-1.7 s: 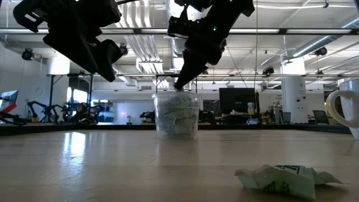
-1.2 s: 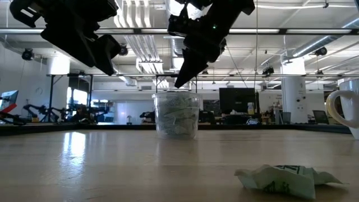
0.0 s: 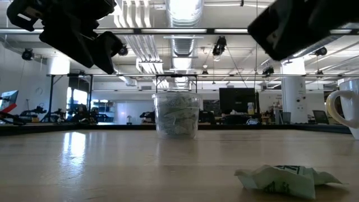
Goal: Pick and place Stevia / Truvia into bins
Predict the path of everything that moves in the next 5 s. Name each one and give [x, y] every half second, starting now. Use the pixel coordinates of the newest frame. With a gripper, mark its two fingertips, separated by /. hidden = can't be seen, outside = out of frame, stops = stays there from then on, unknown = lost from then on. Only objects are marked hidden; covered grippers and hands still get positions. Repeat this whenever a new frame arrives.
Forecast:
white and green sweetener packet: [287, 181] [287, 180] [286, 180] [286, 172] [262, 110] [227, 46] [198, 33] [181, 58] [177, 88] [177, 96] [177, 100]
robot's left gripper: [110, 71]/[93, 65] [110, 71]/[94, 65] [110, 71]/[93, 65] [110, 71]/[93, 65] [110, 71]/[93, 65] [127, 63]/[119, 62] [131, 18]/[129, 20] [131, 32]/[131, 36] [130, 36]/[131, 40] [130, 39]/[131, 42] [133, 46]/[135, 48]
robot's right gripper: [308, 28]/[280, 46] [338, 95]/[291, 106] [293, 152]/[267, 149] [295, 178]/[275, 173] [282, 131]/[282, 131] [221, 34]/[221, 34] [200, 25]/[200, 25] [181, 53]/[181, 53] [174, 92]/[174, 92] [179, 99]/[178, 99] [183, 85]/[181, 87]

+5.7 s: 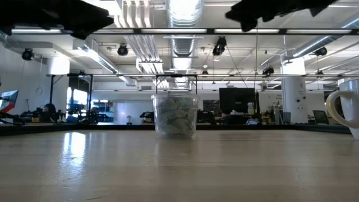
robot's left gripper: [114, 19]/[110, 13] [99, 37]/[94, 31] [95, 41]/[89, 35] [93, 48]/[86, 45] [93, 48]/[86, 46] [94, 54]/[87, 51] [95, 60]/[88, 59] [95, 65]/[88, 65] [95, 69]/[88, 69] stops
robot's right gripper: [228, 13]/[224, 18] [278, 12]/[271, 17] [292, 33]/[284, 37] [290, 46]/[283, 51] [285, 51]/[280, 54] stops

